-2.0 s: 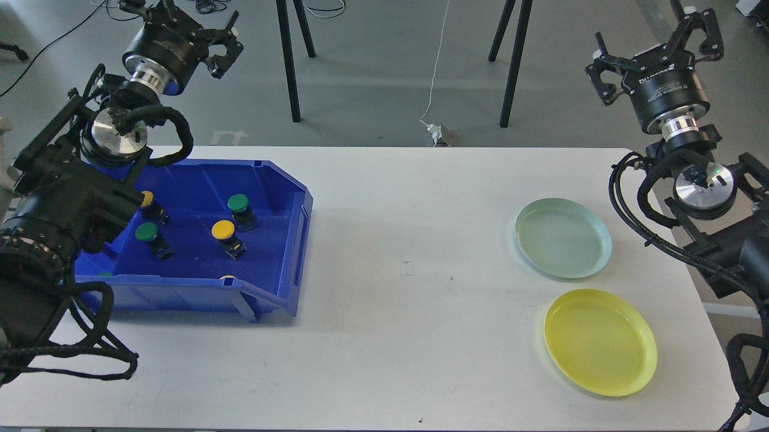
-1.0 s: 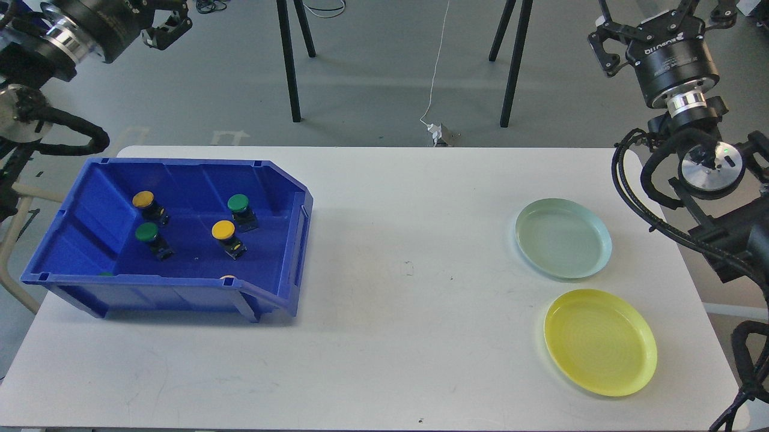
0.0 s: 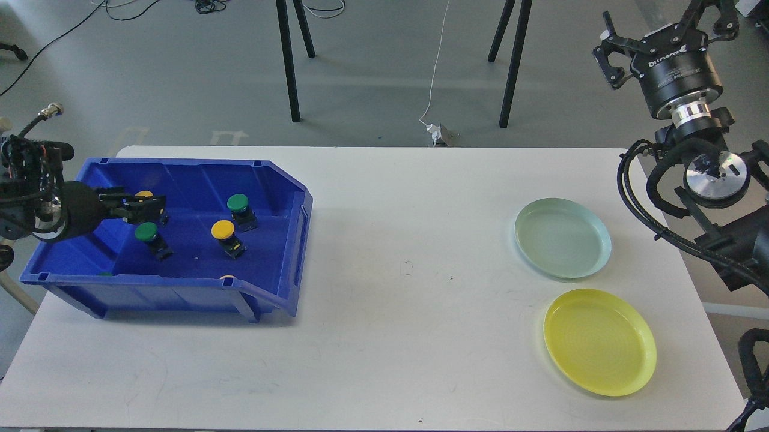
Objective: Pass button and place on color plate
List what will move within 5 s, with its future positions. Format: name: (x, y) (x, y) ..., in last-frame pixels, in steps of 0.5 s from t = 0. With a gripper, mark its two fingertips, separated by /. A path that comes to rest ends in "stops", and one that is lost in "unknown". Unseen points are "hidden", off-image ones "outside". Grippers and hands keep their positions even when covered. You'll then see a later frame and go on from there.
green push button: (154, 240) (154, 240) (158, 239) (164, 237) (169, 235) (209, 151) (265, 71) (378, 61) (422, 67) stops
robot's left gripper: (154, 203)/(115, 197) (162, 222)/(123, 218) (162, 232)/(124, 231) (152, 233)/(133, 233) (165, 227)/(149, 226) (129, 192)/(112, 189) (248, 54)/(238, 59) (368, 49)/(361, 57) (403, 57)/(396, 65) (403, 54)/(396, 62) (407, 50)/(390, 69)
robot's right gripper: outside/(609, 8) outside/(605, 16) outside/(610, 22) outside/(612, 26) outside/(616, 26) outside/(616, 26) outside/(600, 30) (539, 27)/(499, 83) (455, 43)/(427, 96) (420, 60)/(412, 79) (421, 57)/(413, 75)

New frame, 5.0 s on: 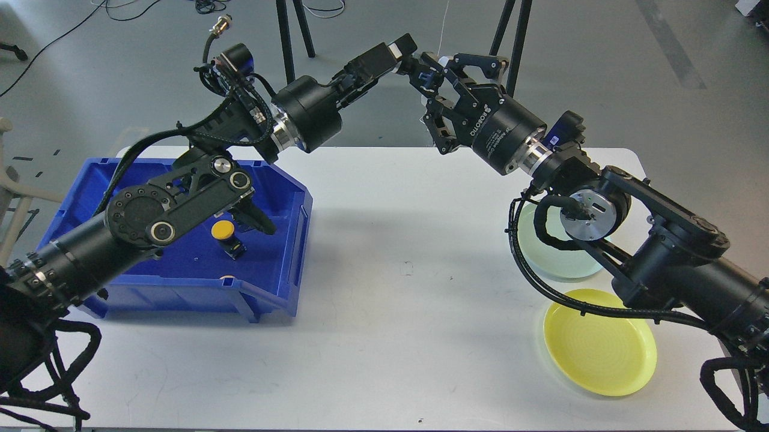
green push button: (419, 70) (497, 76) (611, 194) (581, 230) (571, 220) stops
robot's left gripper: (408, 49)/(389, 70) outside/(354, 32) outside/(304, 18) outside/(300, 16) outside/(300, 16) outside/(273, 12) (245, 85)/(219, 95) (229, 205)/(195, 182) (228, 229)/(197, 210) (234, 233)/(206, 216) (229, 234)/(208, 222)
robot's right gripper: (421, 56)/(412, 74) (515, 67)/(505, 84) (620, 192)/(614, 206) (594, 217)/(585, 241) (584, 200)/(570, 236) outside/(654, 38) outside outside/(631, 7) outside/(607, 19) outside/(604, 21) outside/(603, 29)

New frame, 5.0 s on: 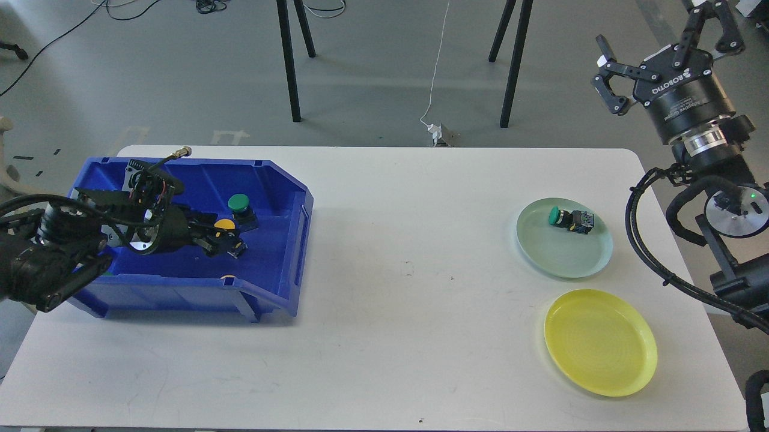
yellow push button: (231, 238) (233, 238) (203, 214) (288, 70) (420, 89) (431, 108) (433, 110) (434, 108) (441, 110) stops
robot's left gripper: (229, 234)/(209, 222) (234, 231)/(220, 223) (203, 205)/(189, 196) (271, 60)/(259, 56) (412, 78)/(400, 71) (424, 98)/(413, 91) (430, 94)/(419, 87) (429, 91)/(418, 85) (437, 93)/(426, 87) (437, 96)/(422, 87) (442, 101)/(411, 82)
robot's right gripper: outside/(603, 30) outside/(613, 33) outside/(612, 32) (681, 25)/(613, 70) (577, 63)/(526, 111) (489, 75)/(452, 120) (466, 87)/(433, 132) (468, 99)/(435, 143) (446, 104)/(422, 136) (437, 110)/(429, 121) (443, 103)/(434, 115)

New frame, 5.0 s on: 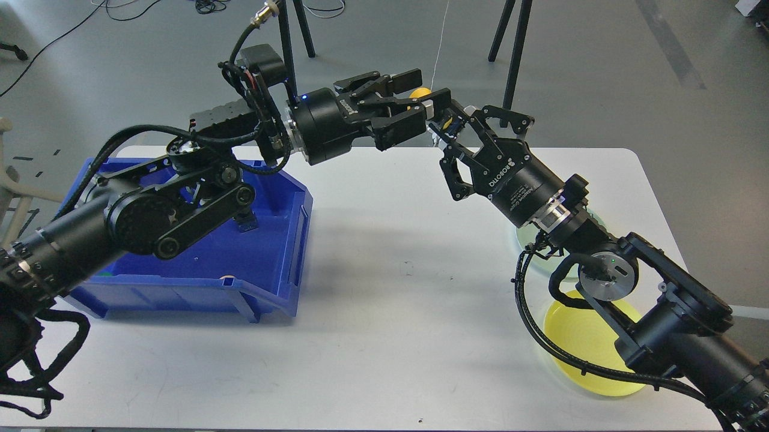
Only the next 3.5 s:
yellow push button: (440, 113) (530, 133) (620, 245) (612, 318) (609, 319) stops
robot's left gripper: (442, 102)/(410, 82) outside/(349, 18) outside outside outside outside outside/(230, 5) outside/(229, 2)
robot's right gripper: (443, 103)/(434, 115) (544, 101)/(536, 112) (627, 230)/(625, 240) (607, 323)/(606, 333) (613, 318)/(610, 346) (626, 272)/(614, 318) (768, 66)/(700, 119) outside/(666, 20)

